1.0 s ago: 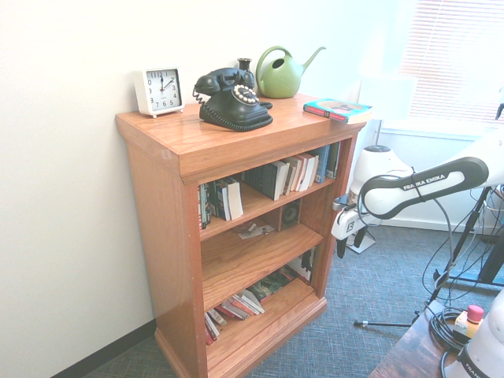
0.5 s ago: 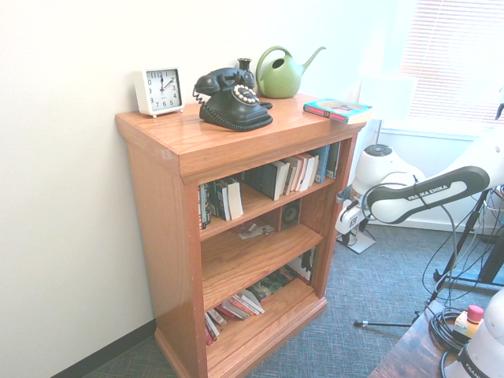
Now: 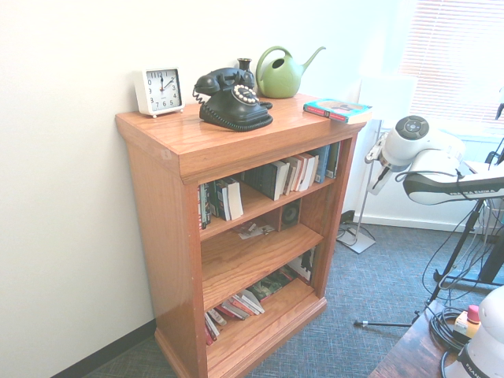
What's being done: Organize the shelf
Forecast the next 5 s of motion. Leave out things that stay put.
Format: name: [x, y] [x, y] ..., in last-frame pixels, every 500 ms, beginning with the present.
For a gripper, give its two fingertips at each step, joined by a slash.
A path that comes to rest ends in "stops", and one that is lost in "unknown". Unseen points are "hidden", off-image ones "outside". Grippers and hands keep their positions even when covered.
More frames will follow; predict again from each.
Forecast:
teal and red book: [337, 110] [337, 110] [337, 110] [337, 110] [337, 110] [337, 110] [338, 109] [344, 116] [357, 142] [370, 167] [334, 189]
gripper: [390, 164]/[377, 183] [397, 121]/[384, 143] [377, 111]/[366, 134] [367, 102]/[356, 125] [349, 97]/[339, 119] [351, 102]/[344, 118] [348, 107]/[345, 115] [356, 101]/[354, 105] [392, 119]/[388, 123] [385, 172]/[381, 175] [346, 197]/[343, 200]

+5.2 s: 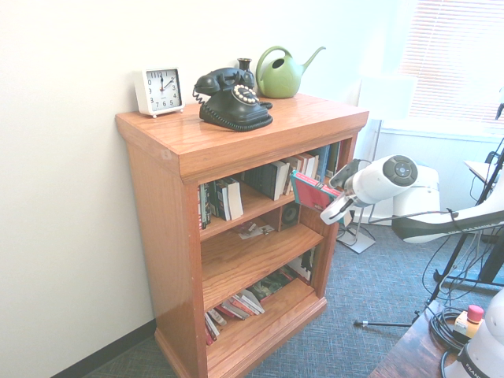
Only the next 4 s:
teal and red book: [320, 198] [289, 204] [274, 201] [263, 198] [254, 193] [245, 192] stops
gripper: [333, 201]/[330, 204] [302, 207]/[299, 210] [285, 205]/[282, 207] [275, 203]/[272, 205] [263, 196]/[260, 198] [255, 195]/[252, 197] [256, 195]/[253, 197] [257, 194]/[252, 197] [266, 191]/[253, 198]

